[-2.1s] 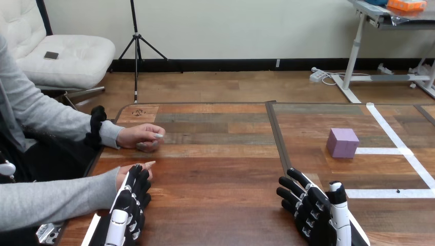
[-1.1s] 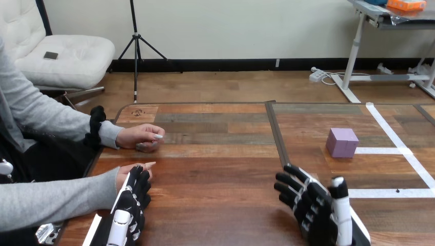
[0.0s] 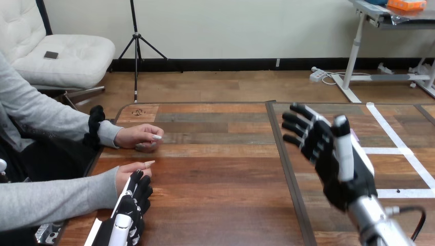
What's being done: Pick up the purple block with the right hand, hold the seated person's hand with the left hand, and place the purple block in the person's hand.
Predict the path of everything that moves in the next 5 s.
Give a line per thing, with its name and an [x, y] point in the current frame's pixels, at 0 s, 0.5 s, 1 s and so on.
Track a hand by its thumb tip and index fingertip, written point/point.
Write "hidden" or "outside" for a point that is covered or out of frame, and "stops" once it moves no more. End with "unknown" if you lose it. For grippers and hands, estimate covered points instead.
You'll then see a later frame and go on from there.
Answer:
left robot hand: [124, 213]/[139, 171] [124, 214]/[139, 171] [124, 215]/[140, 173] [124, 215]/[141, 174] [124, 215]/[140, 174] [126, 209]/[143, 175] [125, 208]/[145, 176] [121, 211]/[145, 176] [121, 209]/[147, 173] [120, 207]/[148, 170] [121, 207]/[152, 169]
right robot hand: [341, 118]/[292, 106] [330, 94]/[294, 86] [319, 77]/[300, 75] [311, 77]/[312, 71] [302, 85]/[317, 82] [299, 104]/[327, 93] [299, 112]/[336, 95] [302, 111]/[343, 92] [301, 110]/[342, 90] stops

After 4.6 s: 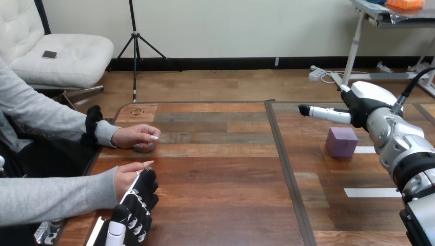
purple block: [342, 143] [342, 143] [342, 143] [342, 143] [342, 143] [341, 143] [340, 145] [338, 147] [337, 150] stops
left robot hand: [120, 207]/[149, 169] [120, 207]/[151, 169] [118, 208]/[150, 171] [118, 208]/[150, 172] [117, 208]/[154, 173] [117, 207]/[157, 176] [117, 206]/[160, 178] [119, 205]/[163, 179] [121, 204]/[167, 181] [122, 204]/[169, 182] [122, 203]/[170, 184]
right robot hand: [300, 109]/[341, 88] [299, 109]/[339, 91] [294, 118]/[332, 103] [287, 129]/[322, 116] [286, 129]/[321, 117] [287, 130]/[321, 118] [288, 129]/[321, 118] [290, 126]/[321, 118] [291, 123]/[320, 118] [293, 123]/[320, 117] [295, 125]/[319, 116]

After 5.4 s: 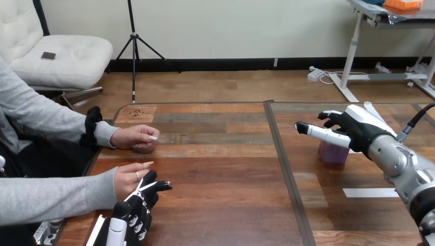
purple block: [334, 148] [334, 148] [330, 152] [327, 157] [328, 165] [328, 172] [328, 177] stops
right robot hand: [296, 126]/[319, 116] [297, 127]/[319, 116] [294, 130]/[312, 122] [291, 138]/[305, 130] [292, 145]/[304, 139] [293, 152]/[304, 147] [292, 155]/[301, 151] [294, 137]/[296, 135] [300, 109]/[298, 101] [301, 101]/[298, 89] [307, 92]/[304, 74]

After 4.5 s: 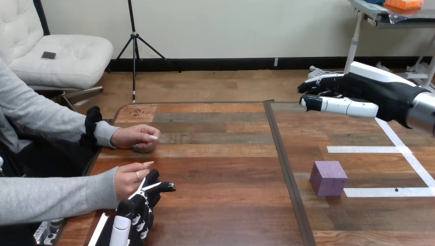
right robot hand: [301, 101]/[298, 89] [307, 92]/[304, 74] [313, 92]/[311, 68] [305, 130]/[317, 97] [306, 145]/[320, 111] [307, 159]/[323, 124] [307, 174]/[326, 138] [312, 181]/[326, 141] [316, 188]/[326, 144] [321, 194]/[324, 152] [324, 198]/[321, 159]

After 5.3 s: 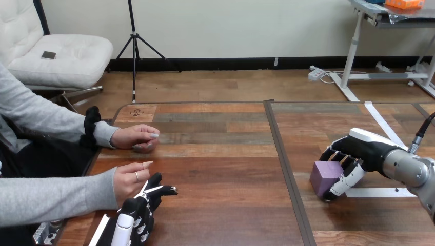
purple block: [328, 178] [328, 178] [328, 178] [324, 179] [318, 179] [316, 178] [314, 169] [316, 153] [317, 149] stops
left robot hand: [129, 200]/[177, 190] [129, 200]/[177, 191] [128, 200]/[176, 191] [128, 201]/[175, 192] [128, 201]/[175, 192] [127, 201]/[175, 192] [127, 199]/[175, 190] [126, 191]/[172, 184] [138, 182]/[169, 167] [154, 173]/[165, 148] [171, 163]/[162, 129]
right robot hand: [324, 198]/[321, 159] [320, 197]/[319, 160] [317, 197]/[317, 160] [310, 197]/[312, 160] [304, 196]/[308, 160] [302, 195]/[305, 159] [301, 187]/[303, 151] [305, 172]/[304, 136] [307, 169]/[303, 133] stops

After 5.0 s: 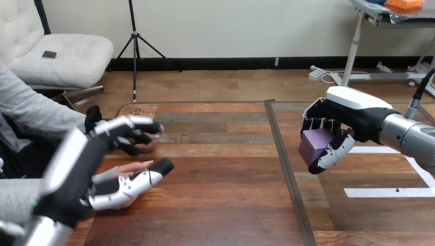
purple block: [317, 147] [319, 147] [320, 147] [322, 148] [324, 150] [326, 150] [327, 150] [327, 151] [328, 154] stops
left robot hand: [171, 163]/[162, 129] [168, 159]/[154, 102] [166, 159]/[148, 87] [163, 165]/[144, 90] [163, 177]/[145, 105] [163, 194]/[146, 126] [158, 206]/[142, 138] [152, 212]/[134, 146] [142, 217]/[125, 151] [138, 220]/[120, 153] [137, 217]/[120, 149]
right robot hand: [310, 170]/[302, 133] [311, 169]/[304, 132] [312, 169]/[305, 132] [313, 169]/[307, 132] [315, 170]/[309, 134] [316, 171]/[311, 134] [317, 171]/[312, 134] [318, 172]/[313, 135] [318, 174]/[313, 137] stops

